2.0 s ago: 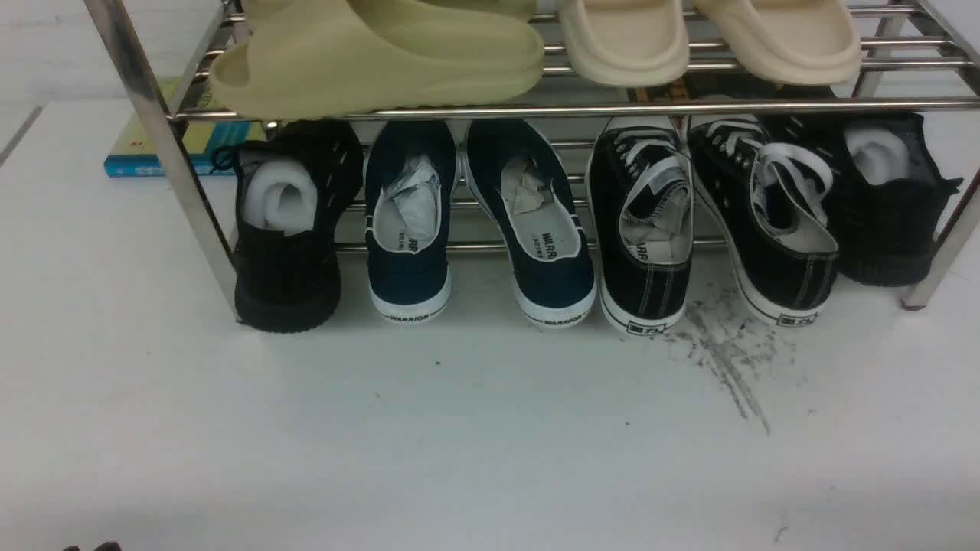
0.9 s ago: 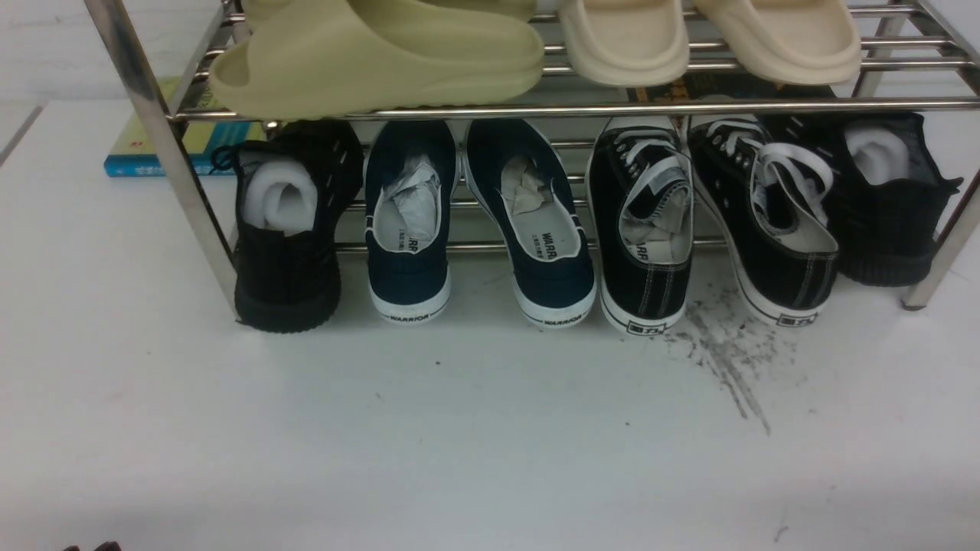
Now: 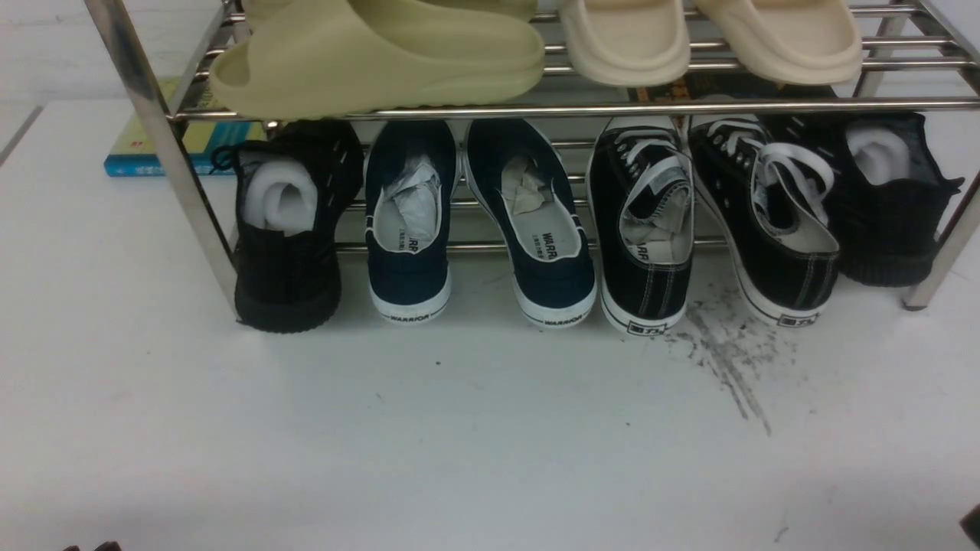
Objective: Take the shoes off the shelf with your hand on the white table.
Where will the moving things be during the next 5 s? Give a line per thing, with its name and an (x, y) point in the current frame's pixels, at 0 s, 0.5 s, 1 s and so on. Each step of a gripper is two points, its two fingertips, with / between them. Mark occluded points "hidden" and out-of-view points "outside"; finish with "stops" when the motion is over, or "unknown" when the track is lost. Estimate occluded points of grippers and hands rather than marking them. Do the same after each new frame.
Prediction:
black canvas sneaker with white laces: (767, 219) (767, 219) (767, 219) (767, 219) (767, 219) (807, 213) (853, 359) (757, 488) (704, 462) (698, 447) (698, 447)
robot's right gripper: outside outside (818, 258)/(834, 257) (737, 233)/(768, 220) (739, 255)/(768, 243) (794, 185)/(795, 185) (914, 316)/(917, 316) outside (657, 546)/(660, 544) (645, 538)/(667, 529) (613, 477)/(674, 433)

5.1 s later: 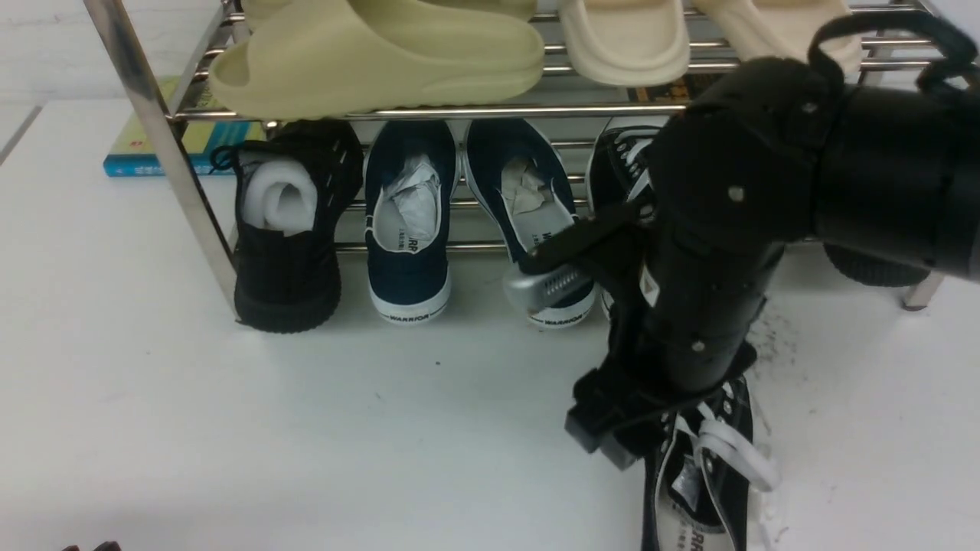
black canvas sneaker with white laces: (642, 225) (642, 225) (642, 225) (653, 225) (665, 225) (781, 230) (801, 372) (642, 461) (499, 469) (514, 480) (567, 470)
robot's right gripper: (612, 460)/(670, 413) (685, 264)/(706, 254) (619, 196)/(638, 194) (586, 233)/(629, 228) (621, 241)/(622, 240) (770, 223)/(772, 223) (847, 386)/(849, 385) (507, 514)/(510, 513) (448, 539)/(453, 538) (492, 481)/(502, 481) (530, 443)/(565, 444)

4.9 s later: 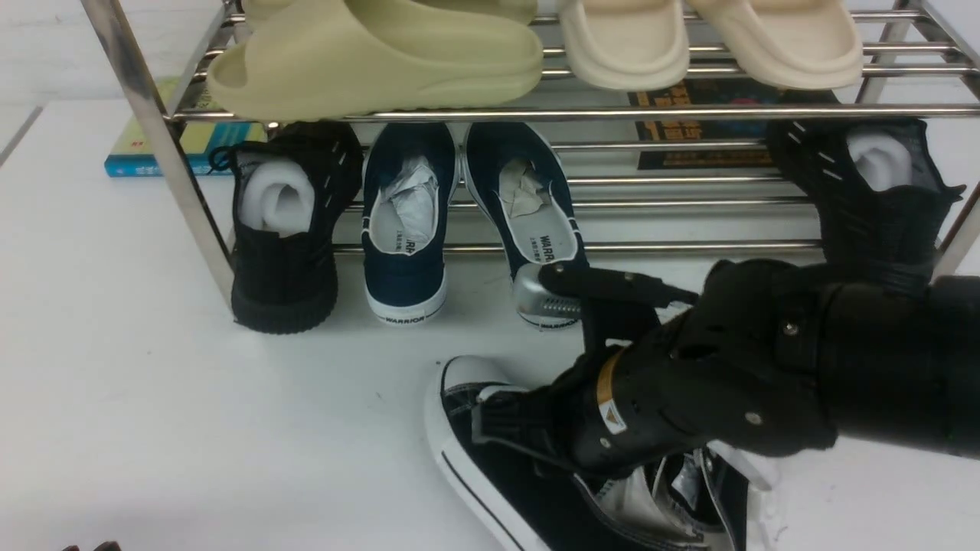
black canvas sneaker with white laces: (563, 471) (582, 462) (485, 476) (485, 476) (513, 462) (556, 455) stops
robot's right gripper: (534, 453)/(557, 454) (509, 416)/(587, 414) (531, 429)/(555, 419) outside (395, 506)/(396, 505) (526, 381)/(527, 381) (777, 231)/(779, 229) outside outside outside outside

